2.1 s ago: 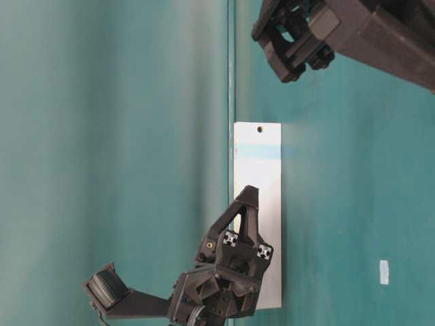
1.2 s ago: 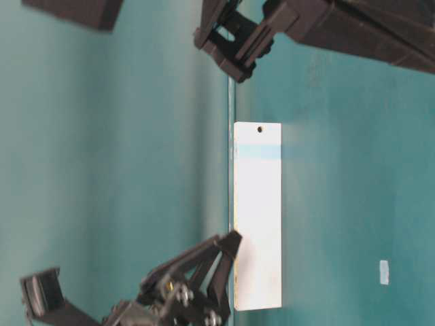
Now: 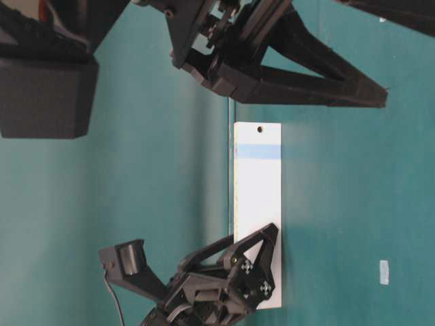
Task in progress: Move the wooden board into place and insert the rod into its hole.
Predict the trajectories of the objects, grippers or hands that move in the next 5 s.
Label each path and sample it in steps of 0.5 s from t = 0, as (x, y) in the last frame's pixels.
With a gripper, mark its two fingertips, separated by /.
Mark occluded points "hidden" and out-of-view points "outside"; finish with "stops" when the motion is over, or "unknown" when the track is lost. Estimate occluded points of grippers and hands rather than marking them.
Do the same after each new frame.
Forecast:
white wooden board with blue tape: (258, 216) (253, 218) (224, 204) (258, 176) (318, 143) (337, 139) (340, 141) (349, 145) stops
left gripper: (275, 225)/(243, 232) (268, 224)/(258, 227) (238, 212)/(230, 216) (274, 183)/(265, 188) (340, 154)/(327, 162) (361, 152)/(346, 159) (363, 153)/(346, 160) (364, 157)/(343, 164) (366, 166)/(332, 170) (360, 192)/(322, 188) (360, 211)/(321, 204)
right gripper: (386, 98)/(434, 37) (383, 96)/(434, 35) (383, 93)/(434, 32) (381, 94)/(434, 33) (380, 95)/(434, 33) (381, 95)/(434, 33) (380, 95)/(434, 33) (379, 95)/(434, 33) (374, 99)/(434, 42) (384, 131)/(434, 98) outside

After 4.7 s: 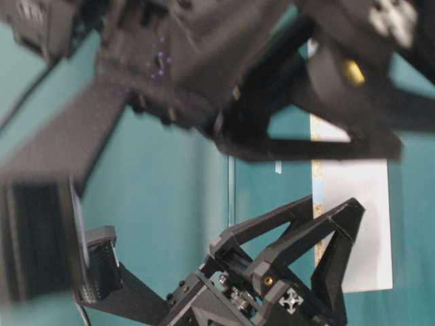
left gripper: (359, 202)/(321, 196) (361, 216)/(321, 210) (364, 230)/(322, 223) (367, 240)/(323, 232) (370, 240)/(324, 232) (372, 239)/(324, 231) stops

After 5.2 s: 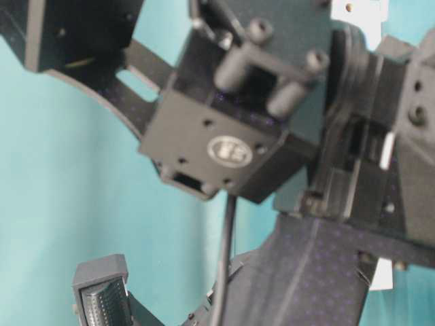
short wooden rod: hidden (396, 192) (225, 180) (202, 126) (209, 78) (227, 43) (253, 28) (283, 45) (302, 42) (304, 49) (306, 48)
left gripper: (374, 238)/(324, 231) (374, 238)/(324, 231) (375, 238)/(324, 231) (387, 221)/(340, 220) (384, 210)/(360, 213) (383, 209)/(364, 213) stops
right gripper: outside (383, 217)/(395, 229) (216, 201)/(215, 210) (195, 145)/(190, 152) (201, 95)/(195, 101) (217, 55)/(212, 61) (242, 37)/(236, 42) (272, 55)/(266, 59) (290, 53)/(283, 57) (294, 61)/(287, 66) (298, 61)/(291, 66)

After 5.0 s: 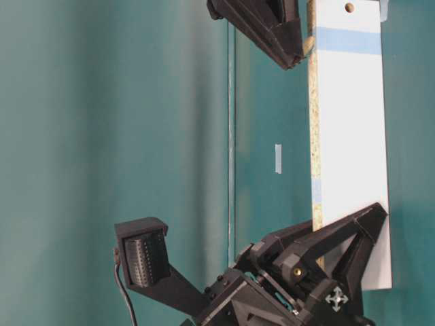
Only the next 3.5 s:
white wooden board with blue tape: (349, 145) (349, 145) (349, 145) (347, 141) (345, 131) (344, 125) stops
short wooden rod: (306, 48) (304, 46) (303, 41) (308, 38) (308, 30) (308, 25) stops
left gripper: (383, 207)/(364, 211) (383, 206)/(364, 211) (383, 206)/(364, 211) (380, 204)/(361, 208) (391, 209)/(349, 213) (395, 215)/(342, 219) (371, 227)/(328, 227) (335, 246)/(305, 240)
right gripper: (298, 61)/(291, 66) (295, 57)/(288, 62) (296, 41)/(289, 45) (304, 40)/(297, 45) (305, 32)/(298, 37) (293, 32)/(311, 19) outside outside

